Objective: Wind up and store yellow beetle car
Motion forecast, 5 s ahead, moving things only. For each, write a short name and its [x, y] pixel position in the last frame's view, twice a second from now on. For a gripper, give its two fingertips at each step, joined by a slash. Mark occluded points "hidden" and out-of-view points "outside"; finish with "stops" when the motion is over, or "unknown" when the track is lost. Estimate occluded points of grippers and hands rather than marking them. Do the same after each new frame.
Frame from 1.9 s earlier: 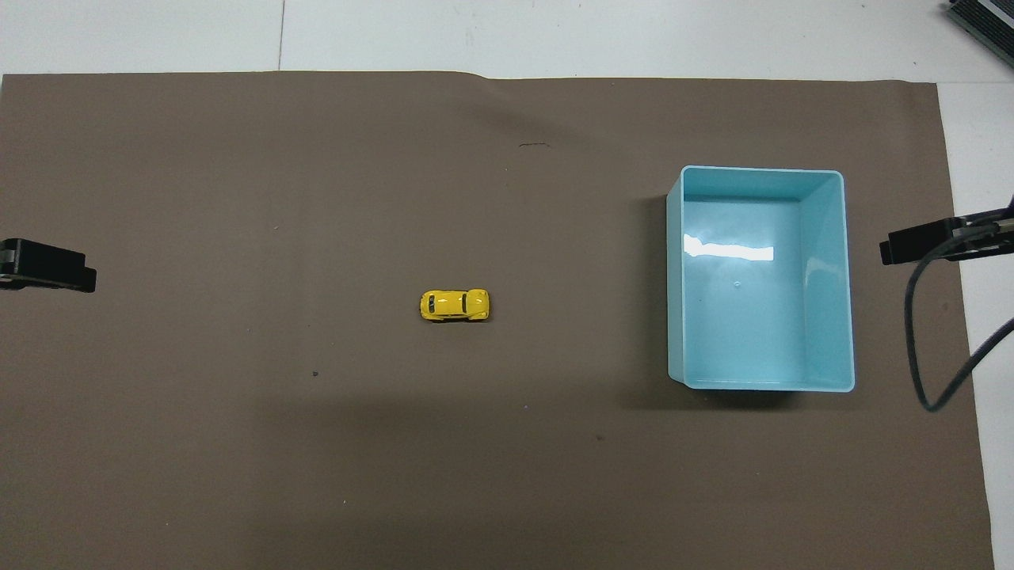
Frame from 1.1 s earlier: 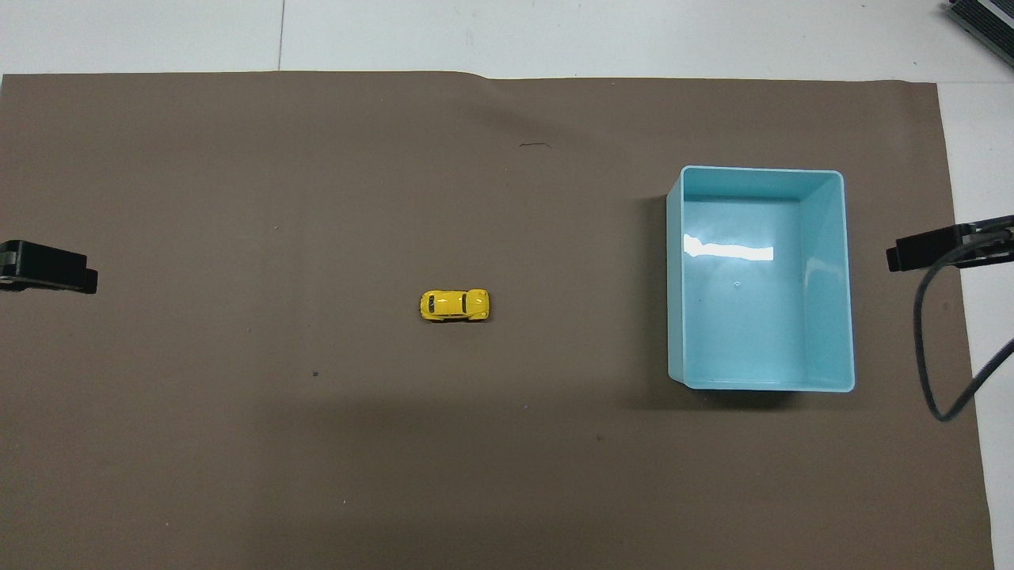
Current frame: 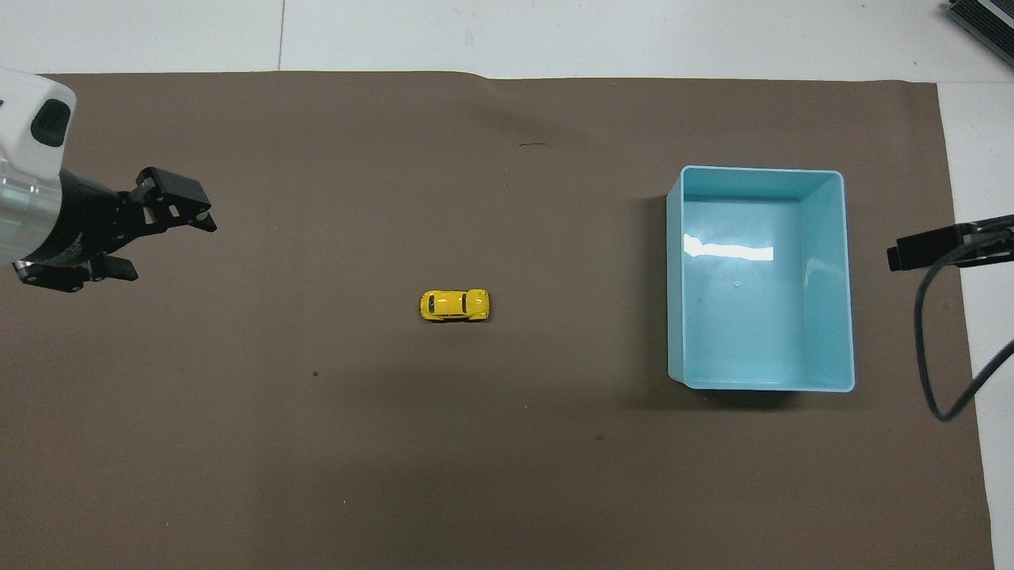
robot's left gripper: [202, 221]/[125, 264] [239, 186]/[212, 266] [264, 176]/[269, 255] [349, 208]/[352, 276] [406, 227]/[410, 288] [420, 253]/[426, 311] [428, 261]/[434, 319] [437, 276]/[445, 331] [443, 281]/[451, 335] [446, 292]/[451, 323] [445, 294]/[449, 320]

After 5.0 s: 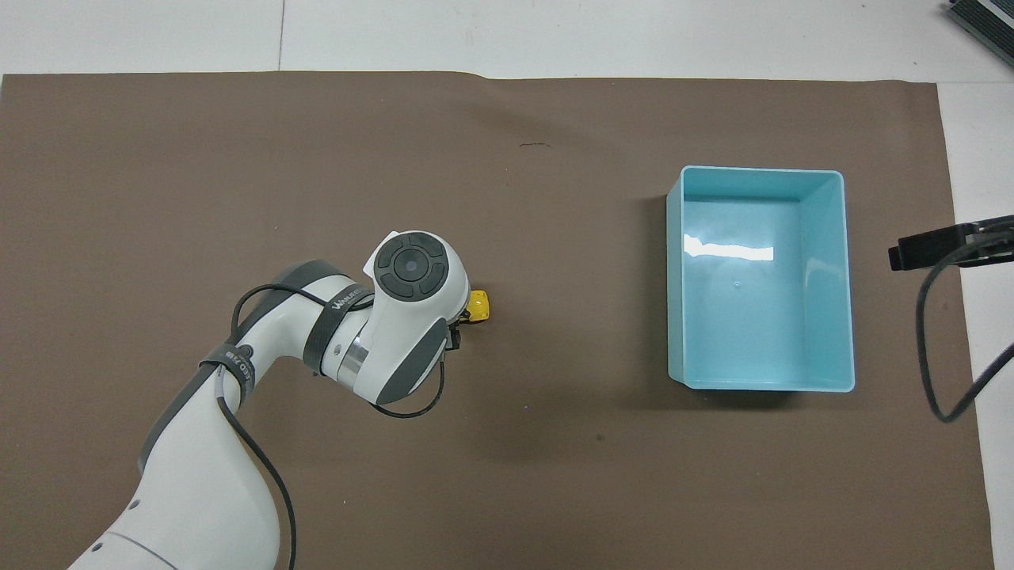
yellow toy beetle car: [455, 306] [424, 303] [391, 300] [378, 300] [447, 300] [584, 291] [632, 289] stops
robot's left gripper: [445, 294]/[449, 320] [423, 290]/[426, 316] [379, 286]/[381, 312] [362, 285]/[363, 311] [343, 257]/[344, 311] [342, 251]/[342, 306] [326, 224]/[315, 281] [311, 210]/[268, 259] [255, 226]/[188, 248] [193, 252]/[115, 252] [143, 254]/[55, 247]

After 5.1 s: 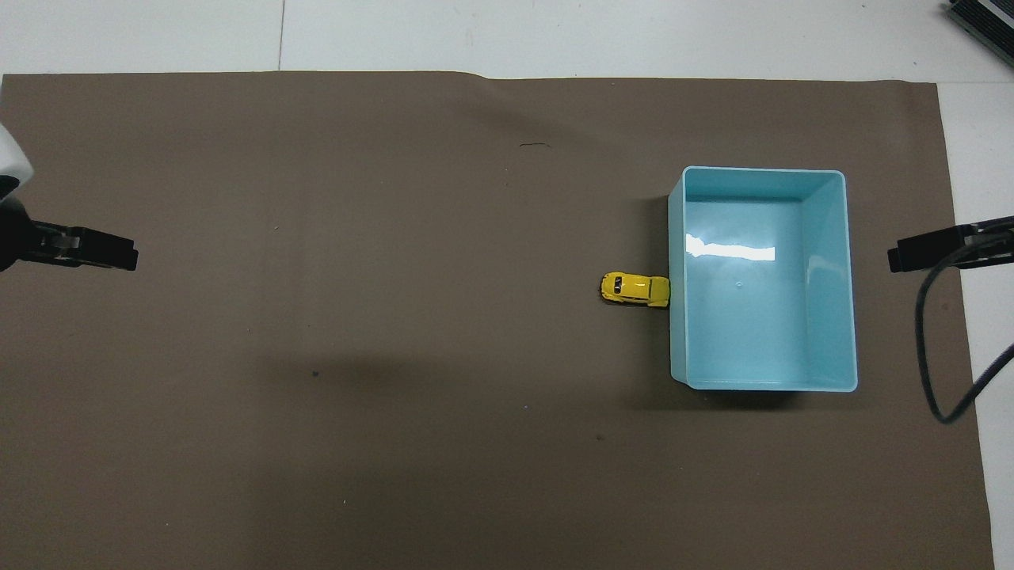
robot's left gripper: [128, 256]/[40, 248] [90, 255]/outside stops
robot's right gripper: [989, 249]/[898, 260] [954, 250]/[866, 276] [835, 238]/[782, 308] [702, 233]/[693, 308] [656, 228]/[663, 295] [648, 244]/[658, 306] [640, 243]/[648, 300] [641, 246]/[649, 300] [635, 256]/[643, 309] [635, 267]/[640, 305] [622, 275]/[625, 302]

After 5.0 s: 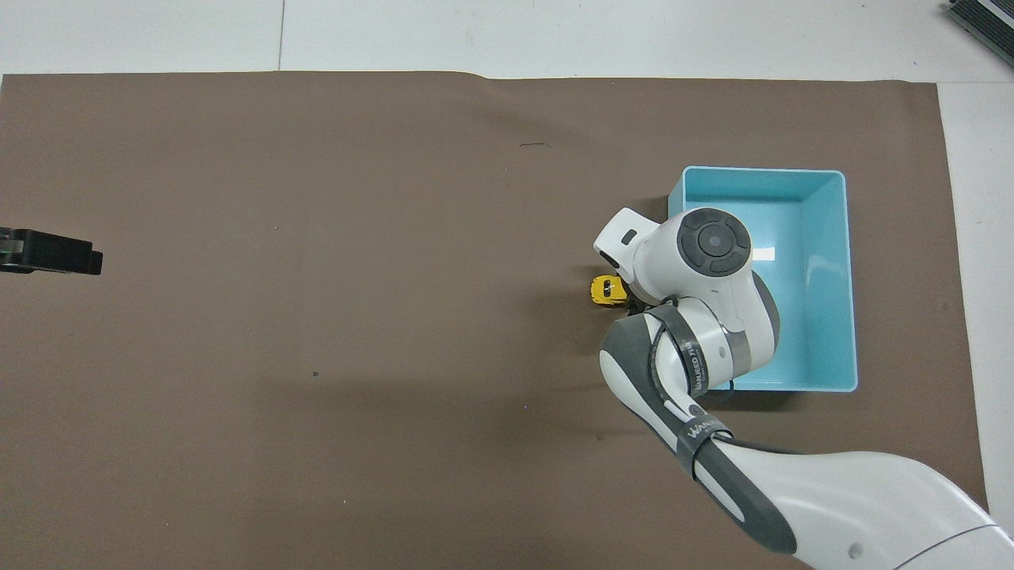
yellow toy beetle car: [626, 293] [612, 285] [635, 275] [695, 264] [756, 266] [759, 276] [751, 290] [749, 299] stops
robot's right gripper: [624, 275]/[627, 302] [611, 266]/[615, 294] [634, 254]/[637, 284] [694, 244]/[696, 276] [759, 244]/[763, 275] [760, 258]/[763, 289] [752, 273]/[755, 302] [750, 282]/[752, 310] [747, 282]/[750, 311] [748, 263]/[753, 319] [762, 235]/[768, 294]

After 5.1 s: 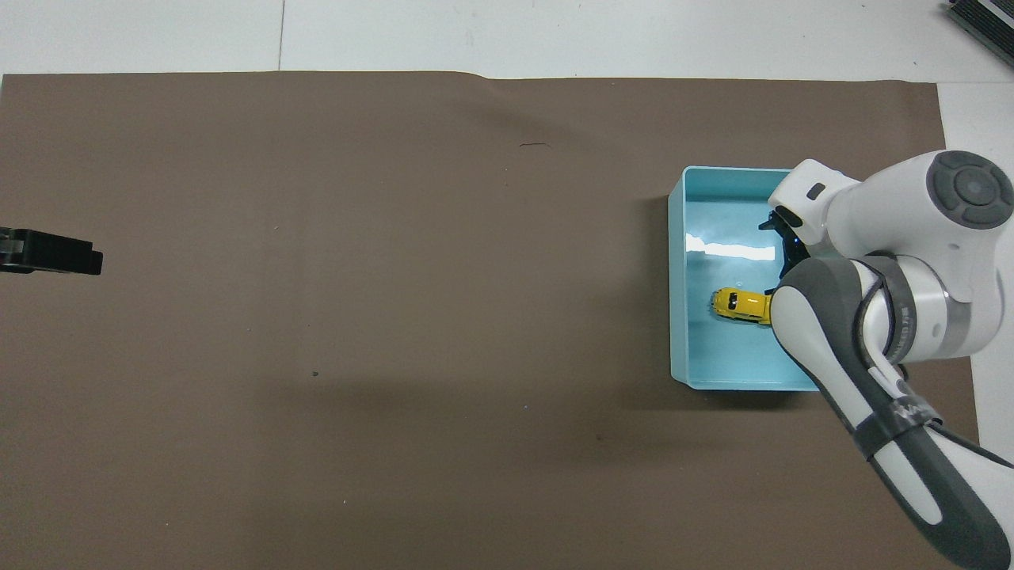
robot's right gripper: [767, 228]/[772, 288] [783, 191]/[786, 257] [821, 181]/[821, 256] [859, 200]/[835, 277] [882, 217]/[817, 269] [915, 237]/[829, 258] [932, 251]/[843, 257] [942, 249]/[852, 253] [956, 249]/[866, 251] [949, 248]/[859, 252] [967, 257]/[875, 261]

